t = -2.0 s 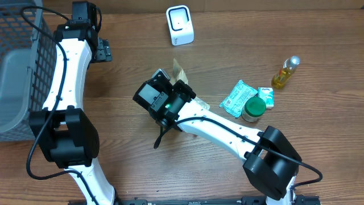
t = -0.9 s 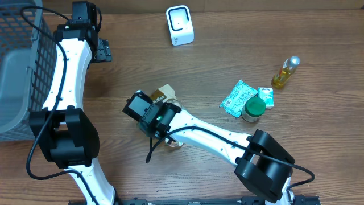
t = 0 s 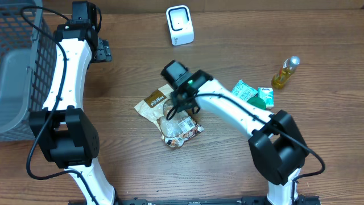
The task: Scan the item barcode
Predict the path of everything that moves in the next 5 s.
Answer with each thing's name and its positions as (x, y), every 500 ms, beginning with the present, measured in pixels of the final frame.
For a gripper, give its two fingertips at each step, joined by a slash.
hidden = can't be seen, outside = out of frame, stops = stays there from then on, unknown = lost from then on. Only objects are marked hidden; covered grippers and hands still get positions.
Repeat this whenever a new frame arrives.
beige snack pouch: (169, 116) (169, 116) (163, 117) (155, 117) (148, 118) (147, 116) (147, 116) (147, 116) (147, 115) stops
robot's right gripper: (179, 105)/(193, 99) (199, 101)/(210, 100) (177, 120)/(188, 119) (152, 128)/(165, 125) (151, 133)/(165, 132) (122, 125)/(137, 121) (142, 121)/(157, 120) (140, 105)/(158, 101) (148, 105)/(169, 97) (154, 107)/(176, 95) (156, 109)/(175, 97)

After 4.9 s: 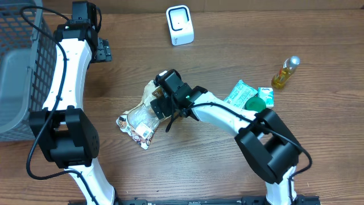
beige snack pouch: (147, 114) (153, 106) (159, 109) stops
robot's left gripper: (71, 60)/(100, 56) (71, 60)/(100, 56) (71, 60)/(100, 56) (71, 60)/(100, 56) (71, 60)/(100, 56) (71, 60)/(100, 56) (71, 60)/(100, 56) (71, 60)/(100, 56) (115, 75)/(122, 73) (137, 109)/(137, 109) (141, 99)/(141, 99)
robot's right gripper: (155, 108)/(175, 96) (166, 102)/(183, 94) (170, 106)/(188, 102) (161, 98)/(185, 90) (170, 104)/(193, 98) (163, 115)/(185, 110) (149, 126)/(169, 119) (166, 109)/(189, 105) (179, 101)/(201, 100) (183, 103)/(205, 101) (178, 99)/(199, 97)

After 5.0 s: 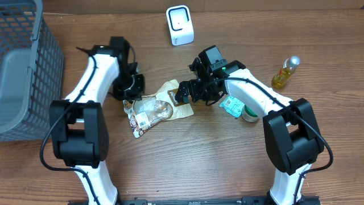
beige snack pouch: (158, 108) (158, 108) (158, 108) (159, 109) (159, 109) (164, 112) (166, 113) stops
robot's left gripper: (141, 99)/(141, 99) (159, 97)/(159, 97) (143, 93)/(143, 93) (147, 99)/(147, 99) (152, 90)/(152, 90) (169, 96)/(169, 96) (158, 90)/(158, 90) (138, 99)/(138, 99) (139, 108)/(140, 108) stops
robot's right gripper: (178, 99)/(199, 97) (188, 97)/(210, 97) (193, 94)/(215, 95) (190, 93)/(211, 94) (188, 93)/(209, 94) (189, 94)/(209, 95) (189, 96)/(210, 98) (178, 104)/(199, 105) (178, 104)/(199, 105) (176, 106)/(197, 109) (172, 110)/(184, 113)

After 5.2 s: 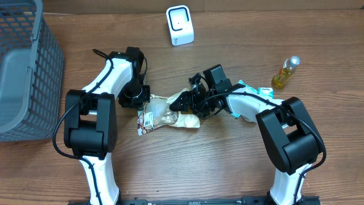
beige snack pouch: (168, 112) (167, 111) (167, 108) (172, 100) (174, 79) (170, 53) (167, 26) (176, 13) stops
robot's left gripper: (141, 109)/(141, 109) (141, 109)/(141, 109) (137, 67)/(138, 67) (93, 50)/(99, 48) (72, 56)/(98, 43) stops
robot's right gripper: (172, 109)/(182, 112) (174, 109)/(181, 111) (174, 108)/(178, 109) (184, 93)/(185, 94) (185, 70)/(185, 70) (184, 37)/(186, 37) (172, 27)/(174, 24) (178, 17)/(180, 14) (178, 16)/(180, 14) (182, 16)/(183, 14) (180, 23)/(182, 21)

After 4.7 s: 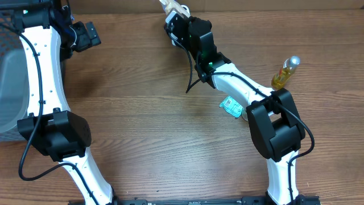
beige snack pouch: (177, 11) (177, 11) (177, 3) (180, 36) (183, 68) (186, 101) stops
robot's right gripper: (181, 20)/(182, 18) (179, 22)/(180, 21) (185, 12)/(186, 12) (185, 66)/(186, 66) (180, 87)/(198, 83) (195, 81)/(220, 78) (197, 82)/(223, 79) (197, 82)/(223, 79) (197, 82)/(223, 79) (197, 82)/(223, 79) (199, 74)/(227, 71)

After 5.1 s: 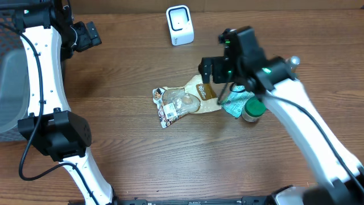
robot's right gripper: (202, 69)/(231, 66) (226, 66)/(260, 59) (286, 121)/(324, 102) (313, 172)/(352, 159) (289, 156)/(324, 149) (276, 114)/(310, 106) (274, 112)/(307, 105) (257, 114)/(285, 110) (253, 117)/(284, 112) stops

